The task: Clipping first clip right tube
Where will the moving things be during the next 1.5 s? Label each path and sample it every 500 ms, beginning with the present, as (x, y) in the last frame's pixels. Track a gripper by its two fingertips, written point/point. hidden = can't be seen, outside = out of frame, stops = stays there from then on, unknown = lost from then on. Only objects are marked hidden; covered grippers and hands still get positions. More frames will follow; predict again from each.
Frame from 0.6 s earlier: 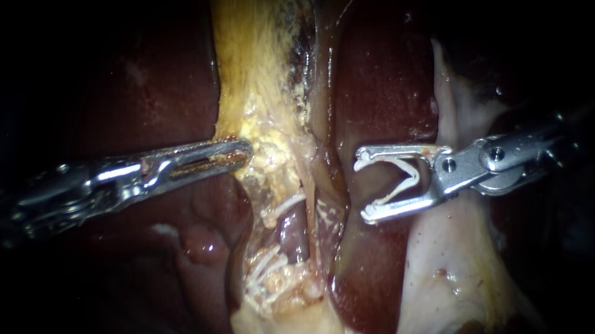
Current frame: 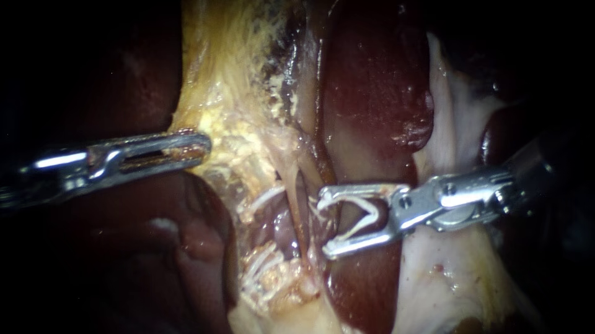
white surgical clip: (350, 221) (328, 229) (303, 246) (299, 249)
right gripper: (322, 193)/(325, 251) (303, 205)/(305, 258) (277, 224)/(281, 275) (277, 241)/(277, 260)

